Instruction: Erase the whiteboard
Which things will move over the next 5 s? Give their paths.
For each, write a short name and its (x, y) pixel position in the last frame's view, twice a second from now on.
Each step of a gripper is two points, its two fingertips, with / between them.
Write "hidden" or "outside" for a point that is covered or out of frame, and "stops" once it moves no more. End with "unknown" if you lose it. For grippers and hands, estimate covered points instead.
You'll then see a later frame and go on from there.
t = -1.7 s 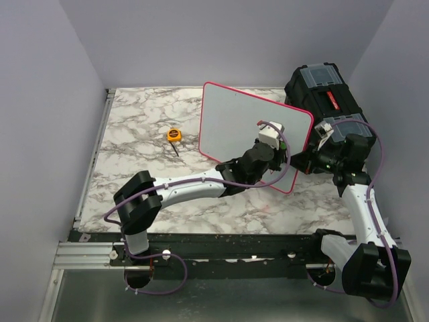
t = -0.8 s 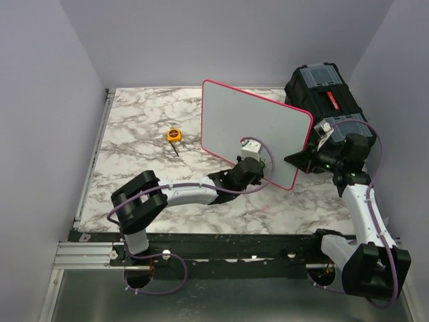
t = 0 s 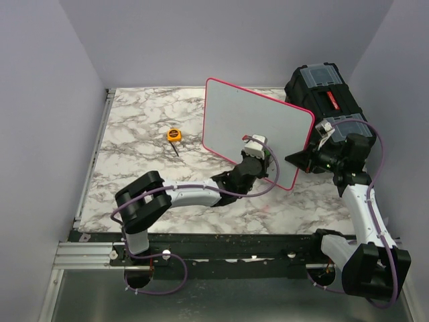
red-framed whiteboard: (255, 132) (255, 131) (257, 130) (259, 129) (258, 129) (259, 128) (260, 127) (259, 127) (261, 125) (260, 125) (252, 134)
green bone-shaped eraser: (266, 158) (274, 159) (255, 144) (264, 149) (284, 169) (272, 162) (264, 158) (275, 162) (256, 152) (277, 170) (251, 167)
robot's left gripper: (268, 155)/(268, 156) (280, 161)/(281, 162) (247, 139)/(248, 139) (270, 150)/(271, 150) (285, 169)/(286, 169) (250, 151)/(250, 151) (270, 160)/(271, 160) (278, 162)/(278, 162) (257, 151)/(258, 151) (278, 170)/(279, 170) (276, 175)/(277, 176)

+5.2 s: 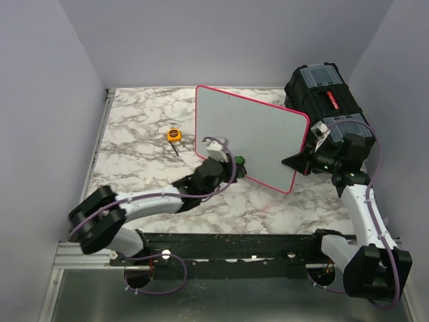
red-framed whiteboard: (249, 138) (255, 127) (265, 97) (263, 101) (262, 105) (262, 105) (258, 102) (249, 98) (240, 96) (247, 96) (251, 96)
green bone-shaped eraser: (240, 166) (193, 174) (185, 183) (185, 185) (184, 187) stops
robot's left gripper: (243, 166)/(244, 166) (194, 171)/(195, 171) (185, 181)/(186, 181) (185, 182)/(185, 182) (185, 184)/(186, 184) stops
robot's right gripper: (283, 160)/(283, 159) (287, 130)/(288, 129) (294, 101)/(295, 101) (290, 106)/(290, 106) (285, 125)/(285, 124) (283, 132)/(284, 132) (281, 130)/(282, 130) (260, 114)/(261, 114) (265, 109)/(266, 108) (269, 121)/(270, 121) (267, 109)/(268, 109)

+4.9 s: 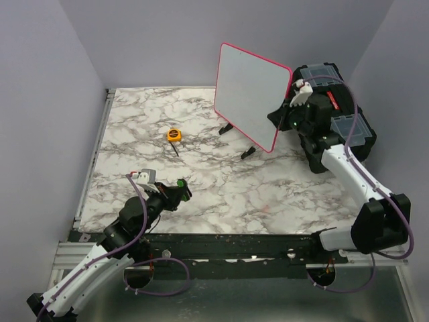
green bone-shaped eraser: (183, 189) (183, 189) (183, 189) (183, 189) (182, 189) (182, 190) (182, 191) (182, 191) (182, 191) (188, 166) (199, 151)
black whiteboard stand: (243, 135) (243, 135) (243, 135) (244, 135) (245, 134) (245, 134) (245, 134) (249, 132) (255, 134) stops
robot's left gripper: (184, 187)/(184, 187) (184, 187)/(184, 187) (184, 187)/(184, 187) (184, 187)/(184, 187) (183, 187)/(184, 187) (183, 188)/(183, 188) (183, 188)/(183, 188) (183, 188)/(183, 188) (183, 188)/(183, 188) (188, 175)/(189, 175) (200, 148)/(201, 148)
robot's right gripper: (269, 115)/(270, 115) (267, 113)/(268, 113) (271, 130)/(272, 130) (272, 133)/(273, 133) (274, 131)/(275, 131) (271, 134)/(272, 134) (272, 136)/(273, 136) (269, 169)/(270, 169) (268, 174)/(271, 173) (267, 156)/(275, 150) (279, 145)/(289, 140)

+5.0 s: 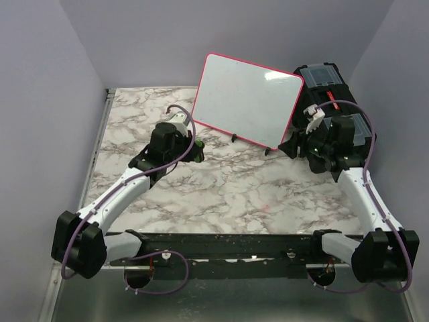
red-framed whiteboard: (246, 101) (246, 101) (246, 101) (246, 101) (246, 101) (246, 101) (251, 103) (258, 107) (263, 115) stops
green bone-shaped eraser: (199, 151) (195, 166) stops
black whiteboard stand: (255, 134) (255, 134) (255, 134) (255, 134) (255, 134) (255, 134) (259, 136) (262, 140) (265, 147) stops
robot's left gripper: (200, 149)/(201, 149) (201, 163)/(213, 167) (188, 131)/(204, 131) (183, 97)/(195, 89) (190, 82)/(191, 79) (192, 80)/(193, 78) (197, 87)/(198, 86) (211, 99)/(211, 98) (213, 98)/(214, 96) (210, 88)/(213, 83) (188, 102)/(194, 99)
robot's right gripper: (279, 145)/(289, 140) (280, 149)/(290, 144) (279, 151)/(288, 147) (280, 150)/(289, 145) (280, 150)/(289, 146) (280, 150)/(290, 145) (280, 149)/(290, 145) (284, 148)/(289, 146) (273, 161)/(282, 153) (288, 164)/(305, 158) (286, 159)/(305, 159)

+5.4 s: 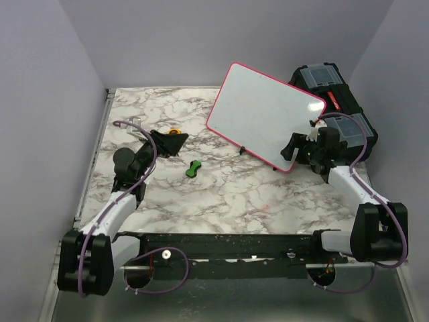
red-framed whiteboard: (264, 116) (258, 111) (257, 111) (257, 108) (234, 113) (225, 113) (225, 113) (225, 113) (230, 112) stops
black whiteboard stand: (265, 148) (254, 146) (252, 145) (254, 144) (239, 150) (232, 150) stops
robot's left gripper: (177, 132)/(186, 132) (187, 157)/(198, 161) (192, 162)/(203, 166) (208, 160)/(220, 164) (218, 155)/(229, 158) (227, 158)/(233, 160) (232, 174)/(244, 178) (242, 167)/(244, 167) (246, 166)/(247, 166) (249, 163)/(250, 164) (246, 166)/(247, 167)
robot's right gripper: (282, 151)/(299, 154) (279, 143)/(283, 144) (272, 135)/(276, 137) (275, 131)/(275, 131) (258, 134)/(259, 134) (250, 133)/(251, 133) (250, 132)/(250, 132) (250, 133)/(250, 133) (253, 131)/(254, 131) (258, 129)/(259, 129) (255, 135)/(257, 135)

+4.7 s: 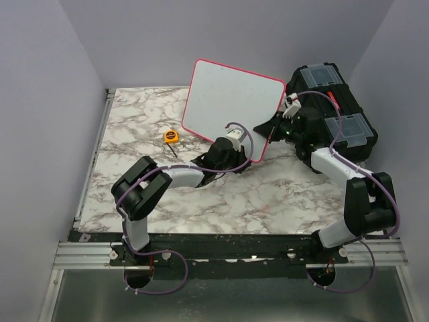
red-framed whiteboard: (232, 109) (233, 113) (233, 116) (232, 116) (236, 114) (240, 113) (238, 116) stops
robot's left gripper: (247, 162)/(248, 163) (245, 168)/(247, 168) (245, 170)/(246, 170) (244, 170)/(246, 170) (244, 169)/(245, 170) (240, 165)/(242, 165) (239, 165)/(241, 166) (234, 169)/(238, 170) (226, 173)/(234, 174) (210, 156)/(218, 157) (204, 160)/(212, 160)
robot's right gripper: (255, 128)/(256, 129) (255, 137)/(258, 137) (259, 140)/(265, 140) (266, 138)/(269, 138) (264, 140)/(264, 140) (271, 137)/(272, 137) (272, 145)/(272, 145) (273, 148)/(273, 148) (273, 153)/(273, 153) (273, 154)/(276, 153) (273, 156)/(284, 154)

